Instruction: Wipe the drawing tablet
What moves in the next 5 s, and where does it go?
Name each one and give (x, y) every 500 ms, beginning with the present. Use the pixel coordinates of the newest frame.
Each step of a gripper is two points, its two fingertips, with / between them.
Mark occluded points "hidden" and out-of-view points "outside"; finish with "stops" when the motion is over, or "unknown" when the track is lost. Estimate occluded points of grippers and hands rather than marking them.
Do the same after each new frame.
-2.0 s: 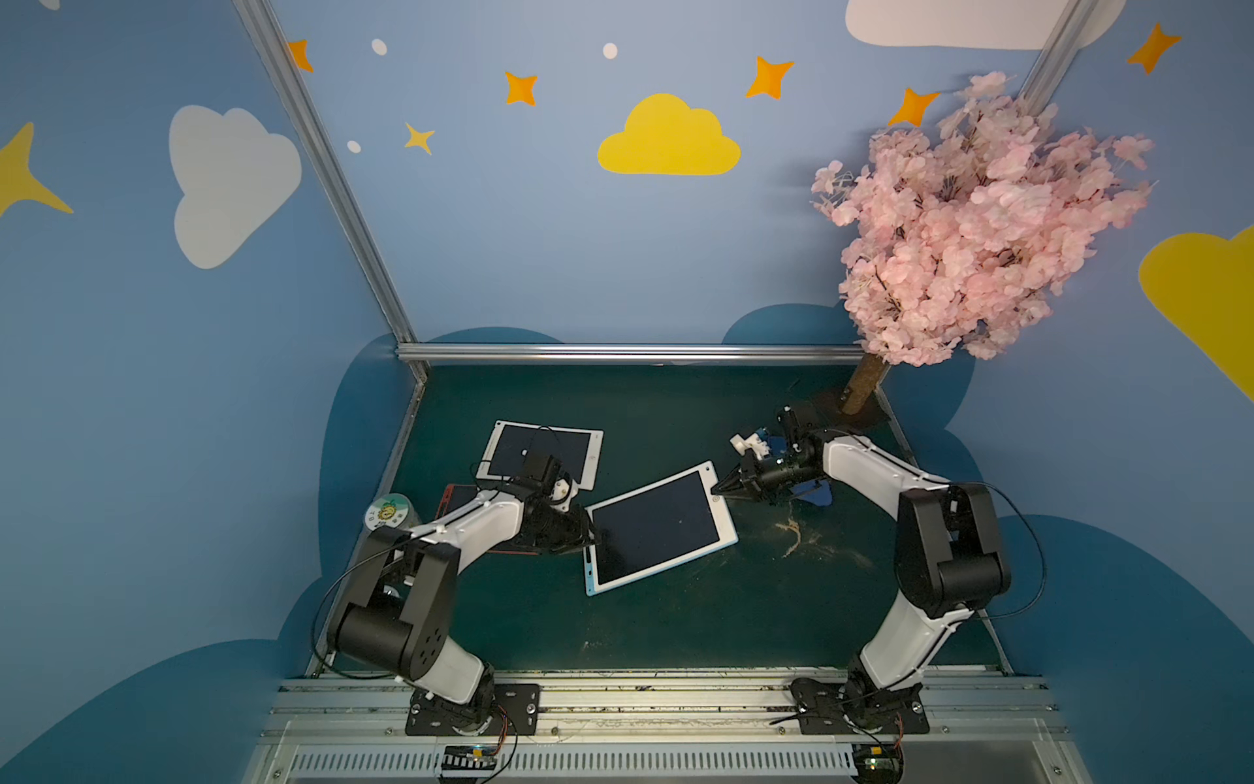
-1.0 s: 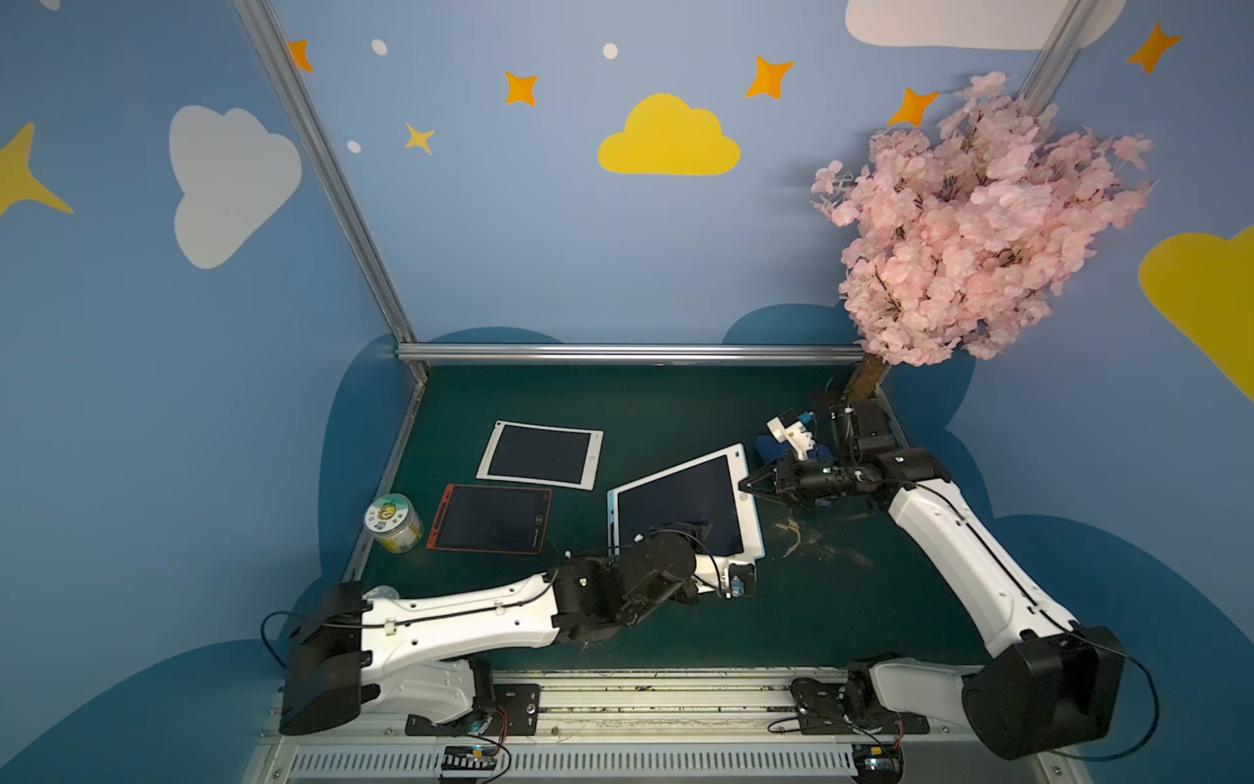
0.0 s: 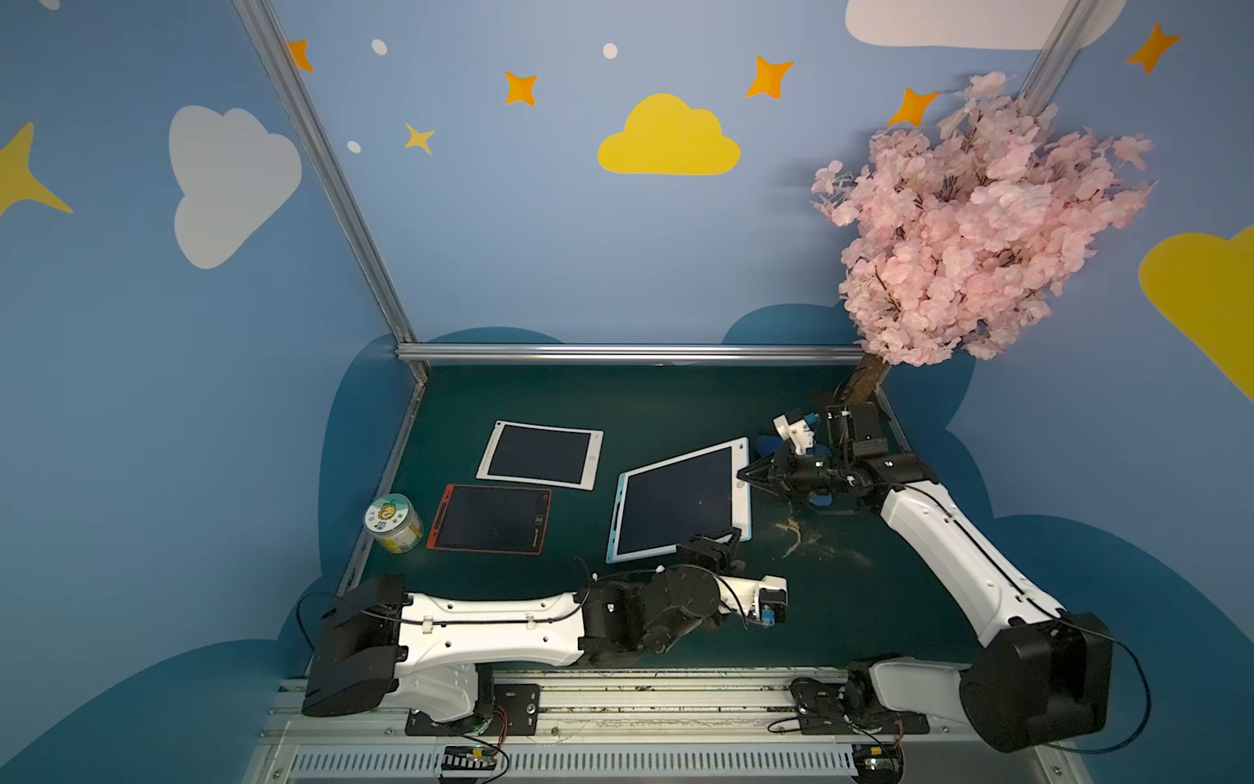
light blue drawing tablet: (680, 502) (673, 498) (666, 494) (649, 485) (636, 469) (640, 478) (648, 484) (653, 491) (658, 514) (658, 531) (656, 535)
blue cleaning cloth: (796, 466) (796, 466) (796, 466) (796, 466) (795, 467) (790, 462) (781, 447) (758, 445) (726, 466) (684, 480) (657, 490)
left gripper: (735, 529)/(739, 537) (733, 522)/(737, 531) (731, 515)/(735, 525) (689, 465)/(693, 474) (629, 402)/(632, 410) (617, 402)/(619, 409) (621, 406)/(622, 414) (627, 414)/(627, 421) (637, 435)/(637, 443) (639, 450)/(639, 458) (636, 453)/(636, 461)
right gripper: (739, 470)/(741, 478) (738, 472)/(740, 480) (737, 474)/(739, 482) (768, 445)/(785, 474) (787, 437)/(815, 466) (779, 435)/(804, 455) (777, 424)/(789, 435) (749, 423)/(757, 431) (707, 445)/(716, 452) (668, 461)/(678, 466) (647, 470)/(657, 476)

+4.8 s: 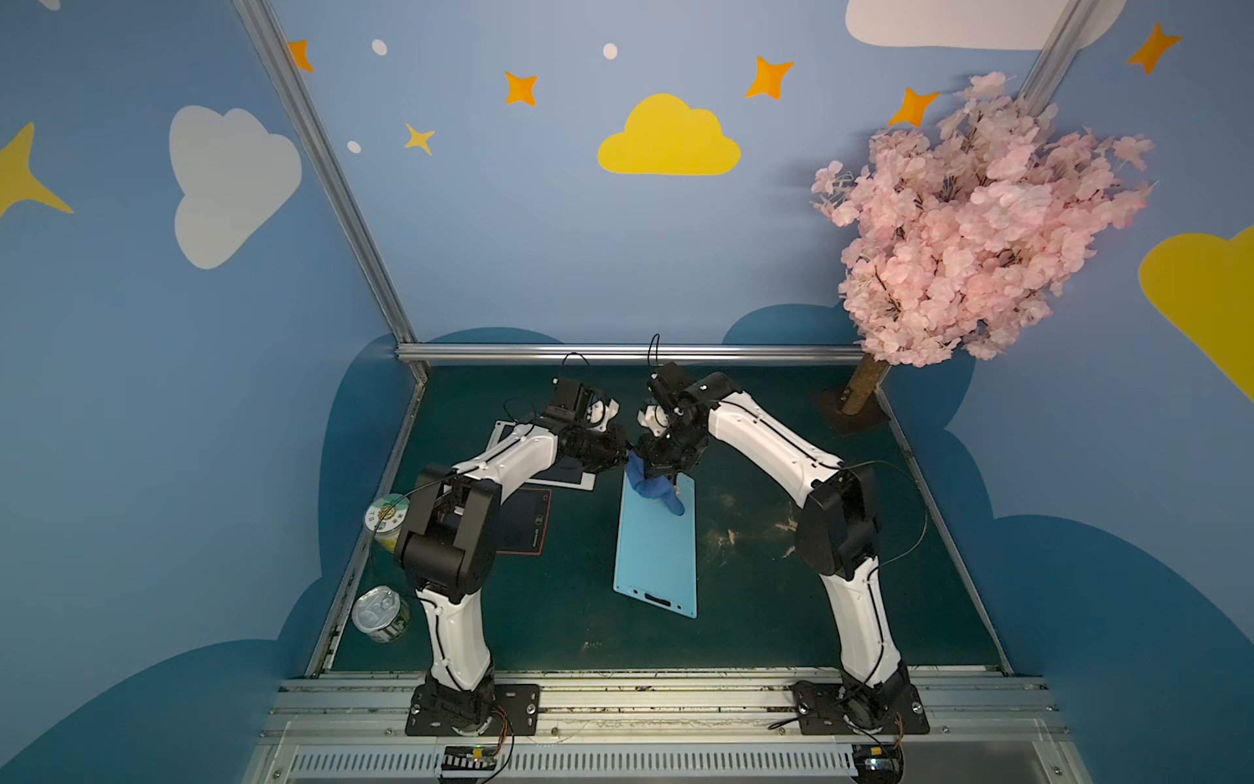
light blue drawing tablet: (656, 535) (656, 536) (656, 537) (656, 537) (653, 536) (652, 533) (652, 531) (651, 530) (649, 529) (644, 522) (647, 462)
blue cleaning cloth: (654, 482) (661, 503) (668, 523) (642, 562) (652, 599) (670, 568) (655, 535) (657, 523) (657, 490) (667, 510) (756, 523)
left gripper: (635, 453)/(635, 461) (638, 454)/(638, 461) (641, 454)/(641, 462) (643, 455)/(643, 463) (643, 455)/(643, 463) (641, 452)/(641, 460) (641, 451)/(641, 459) (638, 450)/(638, 458) (635, 449)/(635, 457) (629, 443)/(629, 451) (654, 411)/(654, 419)
right gripper: (645, 463)/(654, 468) (650, 481)/(660, 488) (656, 500)/(666, 508) (630, 539)/(641, 547) (643, 578)/(654, 585) (661, 548)/(670, 555) (649, 514)/(658, 521) (652, 502)/(661, 510) (649, 471)/(659, 479) (660, 490)/(670, 498) (750, 500)/(760, 508)

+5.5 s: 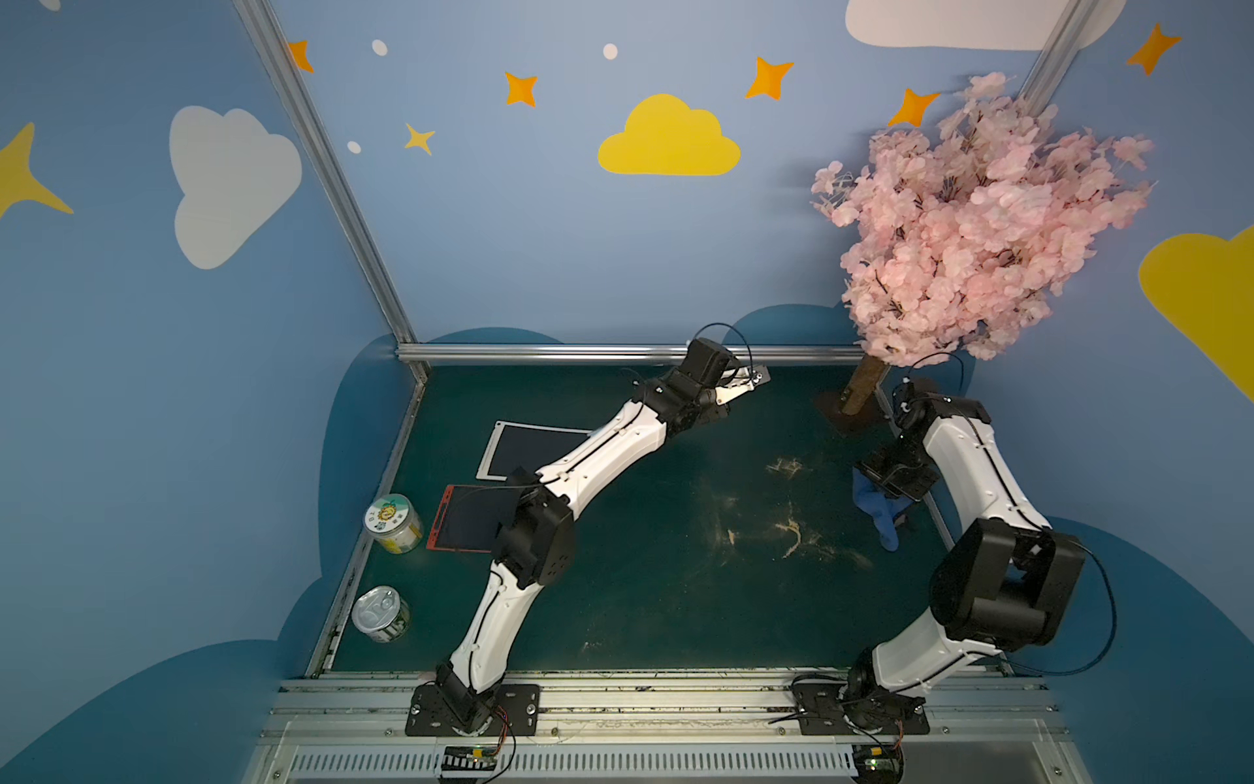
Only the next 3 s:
light blue drawing tablet: (656, 370) (656, 398) (662, 414) (665, 418) (668, 423) stops
blue cleaning cloth: (882, 504) (852, 521) (841, 506) (831, 509) (822, 513) stops
left gripper: (701, 365)/(703, 372) (707, 388)/(709, 396) (713, 412)/(715, 419) (635, 428)/(660, 436) (556, 445)/(605, 452) (492, 461)/(559, 467) (485, 475)/(550, 479)
right gripper: (876, 478)/(886, 486) (854, 490)/(864, 498) (841, 472)/(850, 480) (827, 477)/(836, 484) (813, 481)/(822, 487) (801, 484)/(811, 490) (800, 484)/(811, 489)

